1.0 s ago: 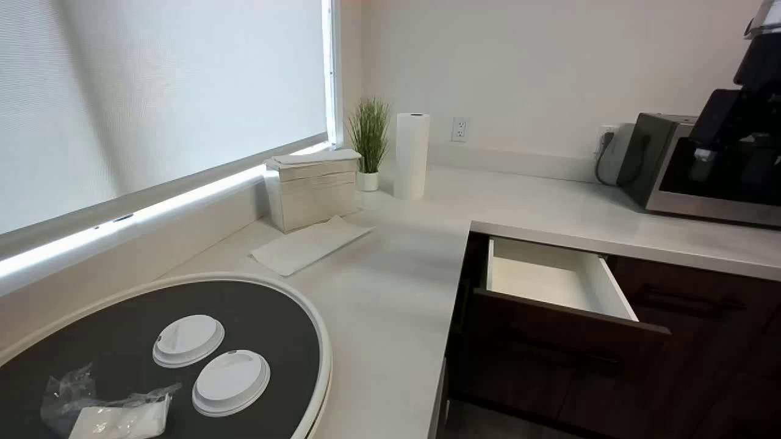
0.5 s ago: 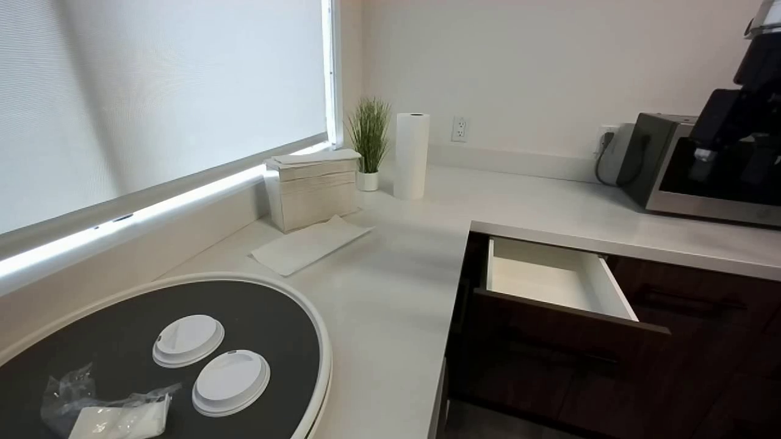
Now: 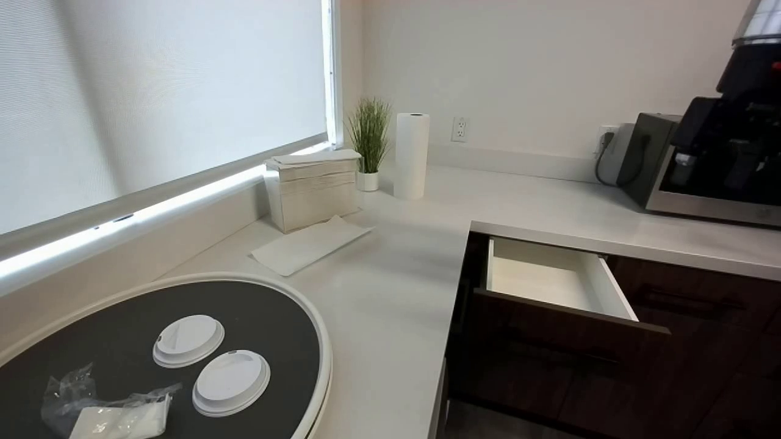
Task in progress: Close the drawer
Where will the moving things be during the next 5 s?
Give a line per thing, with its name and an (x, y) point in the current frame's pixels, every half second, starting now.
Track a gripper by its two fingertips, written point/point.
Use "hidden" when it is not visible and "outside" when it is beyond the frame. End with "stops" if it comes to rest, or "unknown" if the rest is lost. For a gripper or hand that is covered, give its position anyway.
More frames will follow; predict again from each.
dark wooden drawer with white interior: (558, 311) (558, 311) (558, 311) (558, 311) (558, 311) (558, 311) (556, 308) (553, 303) (552, 298) (549, 291) (544, 281)
gripper: (732, 188)/(683, 185) (657, 241)/(606, 236) (640, 286)/(588, 282) (637, 298)/(586, 294) (600, 330)/(577, 328) (565, 329)/(564, 329) (558, 324)/(558, 324) (557, 314)/(556, 314) (560, 304)/(559, 304) (556, 293)/(556, 293) (548, 275)/(547, 275)

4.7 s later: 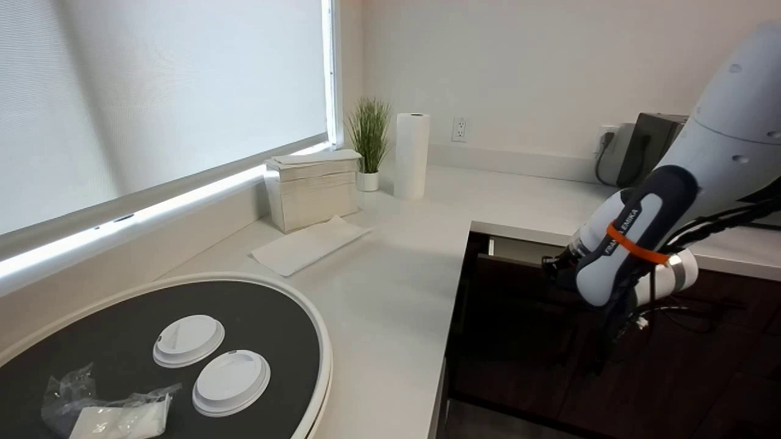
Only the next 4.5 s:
dark wooden drawer with white interior: (545, 285) (542, 278) (539, 271) stops
gripper: (553, 282)/(552, 282) (544, 270)/(544, 270) (542, 258)/(541, 258) (540, 255)/(540, 255) (540, 252)/(540, 252) (551, 264)/(545, 263) (610, 293)/(581, 290) (648, 302)/(606, 310) (631, 259)/(589, 269) (625, 239)/(581, 245)

